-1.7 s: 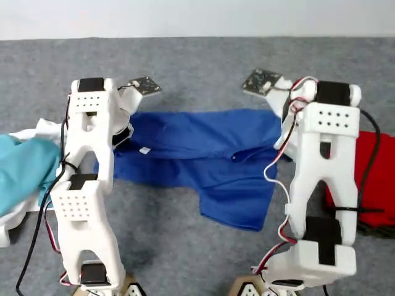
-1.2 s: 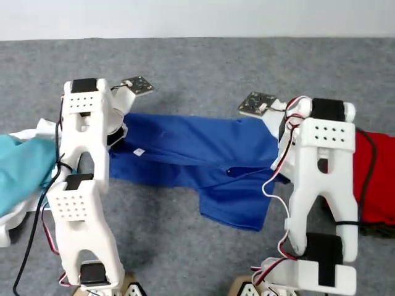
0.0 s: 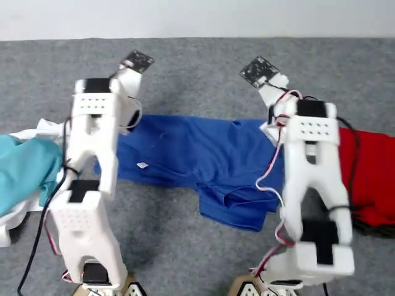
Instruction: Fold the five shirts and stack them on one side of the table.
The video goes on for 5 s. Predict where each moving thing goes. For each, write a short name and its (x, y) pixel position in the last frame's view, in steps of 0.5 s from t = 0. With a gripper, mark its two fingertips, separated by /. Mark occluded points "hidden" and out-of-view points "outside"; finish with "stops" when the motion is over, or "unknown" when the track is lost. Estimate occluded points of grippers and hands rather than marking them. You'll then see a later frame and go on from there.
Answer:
left gripper: (116, 138)/(128, 137) (121, 137)/(131, 137) (119, 132)/(129, 132) (114, 136)/(123, 136) (113, 159)/(119, 160) (118, 162)/(124, 164) (123, 157)/(130, 159) (115, 164)/(121, 166) (111, 156)/(117, 157) (114, 164)/(119, 166) (108, 161)/(115, 162)
right gripper: (273, 149)/(283, 142) (270, 142)/(278, 137) (270, 138)/(276, 133) (268, 138)/(273, 134) (263, 146)/(267, 142) (260, 149)/(265, 146) stops

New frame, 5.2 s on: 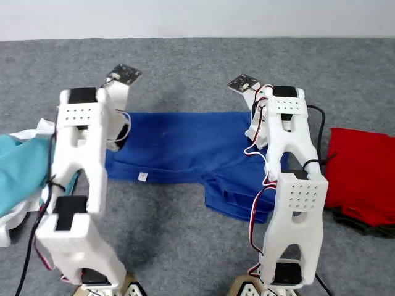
left gripper: (109, 154)/(115, 155) (107, 165)/(113, 167) (114, 169)/(120, 171) (137, 160)/(143, 162) (165, 162)/(171, 165) (197, 171)/(202, 175) (223, 181)/(227, 184) (223, 189)/(226, 192) (231, 195)/(235, 201) (240, 214)/(244, 226) (238, 211)/(242, 222)
right gripper: (260, 149)/(265, 146) (260, 149)/(265, 146) (263, 146)/(268, 143) (270, 141)/(274, 138) (292, 153)/(297, 150) (325, 176)/(330, 174) (351, 196)/(356, 195) (349, 201)/(354, 200) stops

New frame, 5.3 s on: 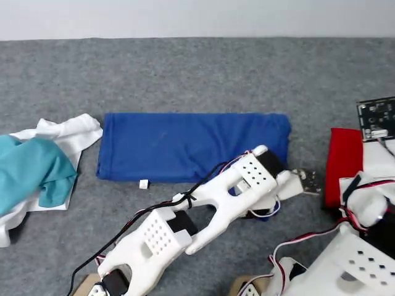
blue shirt: (202, 158) (202, 158) (202, 158) (202, 158) (202, 157) (197, 151) (194, 148) stops
left gripper: (236, 208)/(241, 220) (239, 210)/(244, 222) (244, 209)/(249, 222) (243, 209)/(248, 220) (239, 212)/(242, 216) (243, 188)/(245, 192) (238, 166)/(241, 169) (233, 158)/(236, 163) (227, 159)/(232, 166) (221, 160)/(227, 169) (213, 152)/(220, 161)

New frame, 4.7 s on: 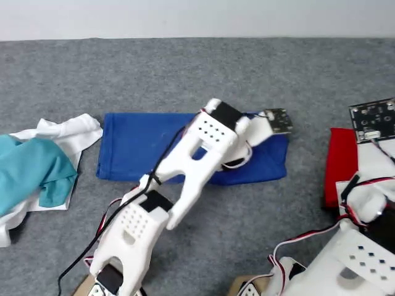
left gripper: (219, 160)/(225, 170) (209, 146)/(216, 155) (215, 150)/(222, 157) (209, 166)/(214, 170) (214, 155)/(218, 159) (215, 149)/(220, 154) (216, 144)/(221, 149) (200, 136)/(207, 141) (97, 131)/(109, 128) (95, 151)/(112, 150) (102, 149)/(111, 149)

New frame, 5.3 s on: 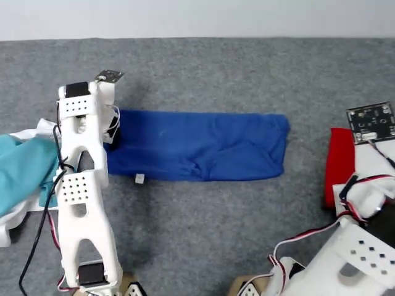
blue shirt: (191, 146) (188, 144) (207, 142) (231, 142) (237, 142) (237, 142) (233, 140) (234, 141) (239, 145) (240, 148) (239, 149)
left gripper: (107, 147)/(111, 147) (106, 139)/(110, 139) (162, 128)/(165, 129) (223, 131)/(227, 133) (237, 134)/(240, 137) (230, 131)/(233, 133) (214, 125)/(218, 127) (222, 127)/(226, 130) (243, 137)/(249, 142) (225, 132)/(234, 137) (179, 126)/(190, 130)
right gripper: (342, 206)/(347, 205) (342, 206)/(347, 205) (340, 208)/(345, 207) (340, 208)/(345, 207) (340, 208)/(345, 207) (340, 208)/(345, 207) (340, 208)/(345, 207) (340, 208)/(345, 207) (338, 210)/(343, 209) (323, 201)/(328, 200) (297, 180)/(302, 178)

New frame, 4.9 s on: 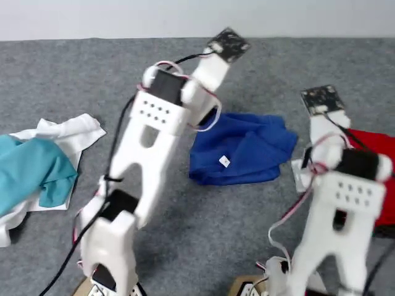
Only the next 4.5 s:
blue shirt: (239, 149) (239, 149) (239, 149) (239, 149) (239, 149) (239, 149) (239, 149) (241, 152) (243, 155) (243, 156)
left gripper: (193, 121)/(204, 126) (123, 144)/(135, 147) (90, 169)/(102, 169) stops
right gripper: (305, 187)/(310, 186) (264, 150)/(269, 147) (230, 144)/(234, 141) (231, 151)/(235, 148) (232, 154)/(236, 152) (234, 150)/(237, 148) (235, 147)/(239, 144) (245, 152)/(249, 150) (256, 158)/(259, 155) (255, 187)/(259, 185)

